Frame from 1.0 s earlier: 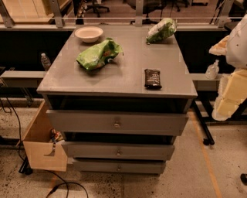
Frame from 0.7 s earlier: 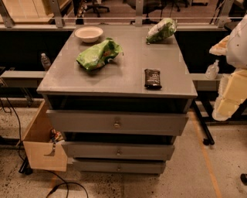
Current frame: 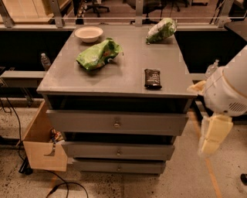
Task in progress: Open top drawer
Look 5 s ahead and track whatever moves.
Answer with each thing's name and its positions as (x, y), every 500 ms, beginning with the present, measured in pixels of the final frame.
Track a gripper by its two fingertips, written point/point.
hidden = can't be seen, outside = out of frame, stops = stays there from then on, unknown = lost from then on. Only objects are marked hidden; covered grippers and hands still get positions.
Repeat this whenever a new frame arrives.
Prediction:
gray top drawer: (117, 117) (117, 117) (117, 117) (117, 117) (117, 117) (117, 117) (117, 117) (117, 119) (116, 125) (115, 128) (115, 128)
robot gripper with yellow fingers: (189, 89)/(203, 154) (177, 99)/(191, 159) (165, 109)/(179, 164) (156, 105)/(167, 157) (152, 105)/(159, 152) (149, 105)/(154, 148) (147, 109)/(149, 144) (147, 114)/(148, 136) (149, 124)/(149, 131) (147, 137)/(148, 141) (147, 144)/(147, 148)

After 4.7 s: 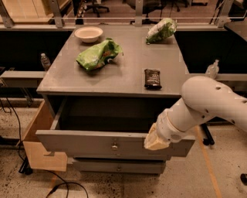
gray top drawer: (115, 128) (115, 128) (115, 128) (115, 128) (115, 128) (115, 128) (115, 128) (115, 131) (115, 134) (114, 137) (114, 141)
robot gripper with yellow fingers: (146, 142)/(146, 147) (148, 145)/(148, 149) (150, 135)/(151, 151) (151, 118)/(155, 156) (147, 114)/(153, 160) (142, 121)/(147, 159) (141, 129)/(143, 151) (142, 135)/(143, 148) (142, 141)/(143, 154) (143, 147)/(144, 160) (143, 154)/(144, 168)

